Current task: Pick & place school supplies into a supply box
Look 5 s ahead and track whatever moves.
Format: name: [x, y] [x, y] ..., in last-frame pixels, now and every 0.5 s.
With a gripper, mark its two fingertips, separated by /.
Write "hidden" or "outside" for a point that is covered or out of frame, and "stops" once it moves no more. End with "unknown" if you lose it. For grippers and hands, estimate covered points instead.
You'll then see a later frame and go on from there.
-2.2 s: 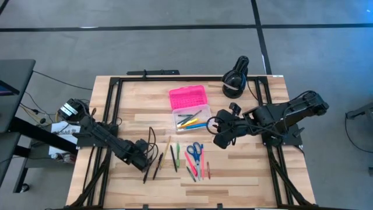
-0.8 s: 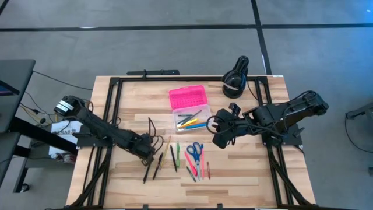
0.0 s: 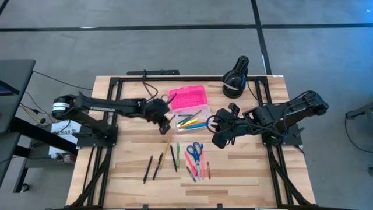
dark purple crayon: [171, 119] [179, 118] [186, 117] stops
robot's left gripper: [171, 121]/[171, 121] [185, 118]/[185, 118] [184, 113]/[184, 114] [183, 113]/[184, 116] [182, 110]/[183, 115] [169, 114]/[170, 119] [157, 117]/[159, 122] stops
robot's right gripper: [211, 125]/[213, 122] [211, 127]/[212, 124] [208, 129]/[210, 126] [208, 130]/[209, 127] [210, 132]/[212, 129] [216, 147]/[218, 144] [214, 162]/[216, 160] [209, 170]/[211, 169] [207, 169]/[211, 167] [207, 170]/[212, 168] [214, 170]/[217, 169]

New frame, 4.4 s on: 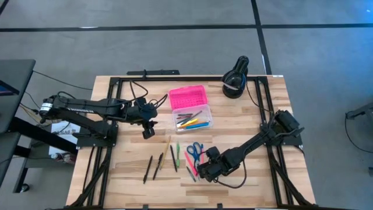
robot's left gripper: [156, 117]/[157, 122] [156, 117]/[157, 122] [156, 117]/[157, 122] [156, 117]/[158, 122] [156, 116]/[158, 121] [156, 114]/[158, 119] [159, 115]/[162, 119] [160, 115]/[163, 119] [160, 114]/[163, 119] [159, 115]/[162, 119] [151, 127]/[154, 131]
robot's right gripper: [207, 168]/[212, 166] [212, 171]/[215, 169] [217, 169]/[218, 169] [218, 169]/[218, 169] [219, 168]/[219, 168] [213, 145]/[213, 145] [198, 121]/[198, 121] [192, 118]/[192, 118] [187, 117]/[187, 117] [187, 117]/[188, 114] [190, 118]/[192, 114]

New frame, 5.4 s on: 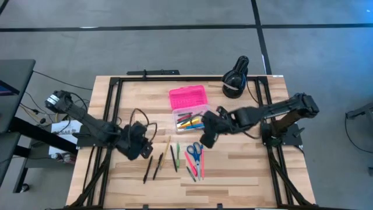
robot's left gripper: [149, 140]/[152, 143] [145, 162]/[149, 164] [147, 167]/[151, 169] [147, 163]/[151, 165] [146, 162]/[150, 165] [146, 163]/[151, 166] [146, 165]/[150, 167] [145, 166]/[149, 168] [143, 169]/[147, 172] stops
robot's right gripper: [202, 128]/[204, 125] [210, 134]/[212, 131] stops

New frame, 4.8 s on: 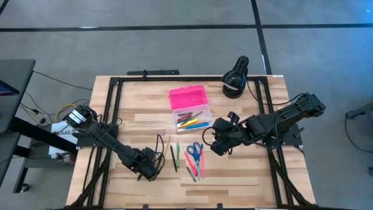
black pen: [146, 169] [146, 169] [152, 162] [167, 138] [178, 122] [182, 119] [186, 116] stops
robot's left gripper: [145, 169]/[146, 170] [146, 169]/[146, 169] [151, 162]/[152, 162] [163, 145]/[163, 145] [178, 117]/[178, 117] [184, 114]/[184, 115] [187, 115]/[187, 115] [186, 112]/[187, 116] [181, 119]/[181, 124] [168, 117]/[168, 122] [162, 117]/[162, 123]
robot's right gripper: [213, 133]/[215, 130] [213, 133]/[215, 130] [212, 133]/[214, 130] [212, 133]/[214, 130] [208, 131]/[210, 128] [205, 127]/[208, 123] [205, 127]/[208, 124] [206, 128]/[208, 125] [207, 138]/[210, 136] [200, 158]/[203, 156] [200, 160]/[203, 159]

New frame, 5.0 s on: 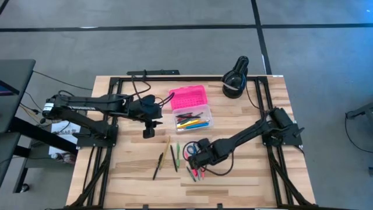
pink pencil with blue cap: [203, 162] [202, 162] [201, 162] [200, 162] [201, 162] [202, 162] [204, 161] [206, 161] [209, 159] [211, 154] hidden
robot's right gripper: [200, 160]/[203, 159] [201, 162]/[204, 161] [204, 159]/[207, 157] [201, 159]/[204, 158] [199, 159]/[203, 158] [201, 160]/[204, 159] [208, 161]/[209, 160] [213, 162]/[213, 162] [214, 161]/[214, 161] [217, 155]/[217, 155] [205, 134]/[205, 134]

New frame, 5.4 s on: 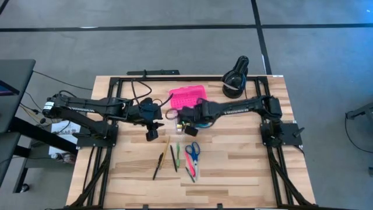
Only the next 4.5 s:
robot's left gripper: [163, 119]/[164, 124] [160, 120]/[162, 125] [160, 116]/[162, 121] [160, 117]/[162, 122] [155, 133]/[157, 137] [156, 159]/[157, 163] [157, 163]/[158, 167] [157, 167]/[158, 172] [157, 164]/[159, 168] [155, 160]/[157, 164]
robot's right gripper: [193, 116]/[193, 116] [192, 113]/[192, 113] [195, 117]/[195, 116] [193, 117]/[195, 114] [200, 118]/[202, 114] [219, 119]/[221, 115] [222, 121]/[224, 117] stops

